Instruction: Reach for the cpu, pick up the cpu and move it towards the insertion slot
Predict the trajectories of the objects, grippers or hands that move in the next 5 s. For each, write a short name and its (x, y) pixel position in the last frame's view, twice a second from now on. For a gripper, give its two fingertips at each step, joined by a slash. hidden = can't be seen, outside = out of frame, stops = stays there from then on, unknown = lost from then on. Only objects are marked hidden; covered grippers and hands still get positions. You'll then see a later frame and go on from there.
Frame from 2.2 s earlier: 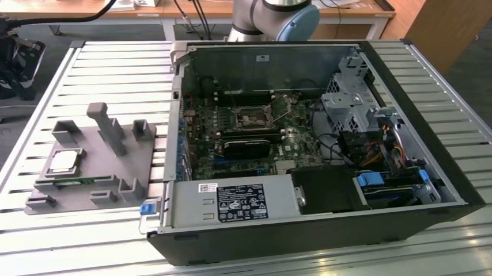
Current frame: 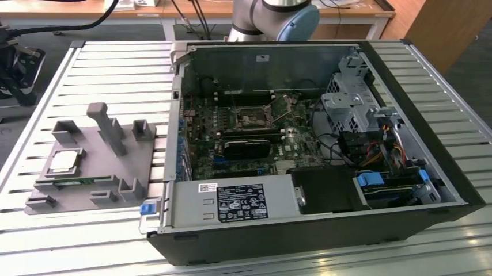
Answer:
gripper: (33, 100)/(33, 100) (33, 104)/(33, 104) (34, 107)/(34, 107) (36, 109)/(35, 109) (44, 112)/(29, 112) (50, 114)/(24, 115) (56, 114)/(18, 117) (60, 117)/(15, 119) (62, 121)/(17, 124) (62, 127)/(18, 130) (62, 133)/(18, 136)

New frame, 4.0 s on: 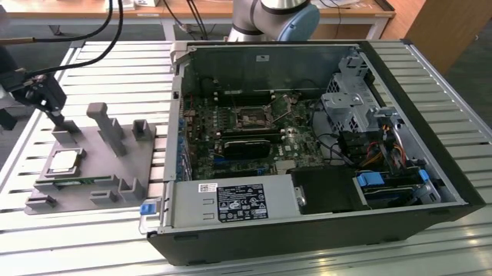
gripper: (62, 121)/(17, 124) (62, 127)/(18, 130) (62, 133)/(18, 136) (62, 137)/(18, 140) (63, 138)/(18, 142) (64, 140)/(20, 143) (65, 141)/(21, 144) (66, 142)/(22, 145) (66, 143)/(23, 147) stops

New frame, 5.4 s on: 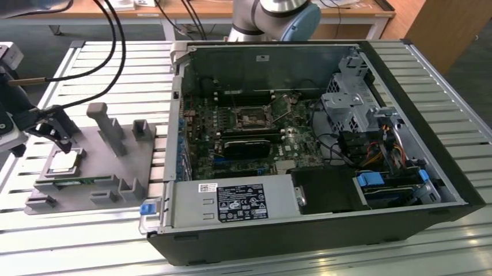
gripper: (69, 147)/(27, 150) (70, 149)/(28, 152) (72, 151)/(31, 154) (73, 153)/(32, 156) (74, 154)/(33, 157) (75, 154)/(34, 158) (76, 156)/(36, 159) (78, 158)/(38, 161) (80, 160)/(41, 163) stops

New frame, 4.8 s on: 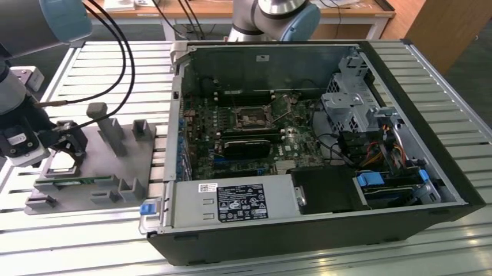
gripper: (82, 159)/(43, 162) (83, 159)/(44, 161) (85, 160)/(47, 163) (85, 160)/(48, 163) (87, 157)/(50, 160) (87, 158)/(50, 161) (82, 159)/(50, 161) (81, 159)/(53, 162) (81, 159)/(53, 161) stops

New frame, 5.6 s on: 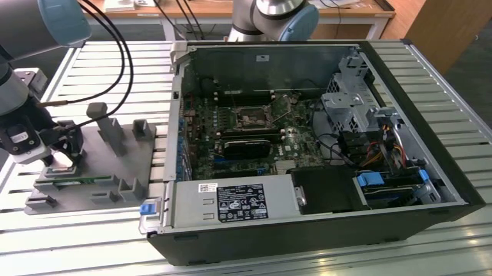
silver square CPU: (63, 159) (61, 157) (60, 157) (59, 156) (58, 155) (58, 154) (57, 153) stops
gripper: (79, 159)/(56, 161) (77, 158)/(54, 159) (77, 157)/(54, 159) (76, 156)/(53, 158) (75, 155)/(52, 157) (75, 155)/(51, 156) stops

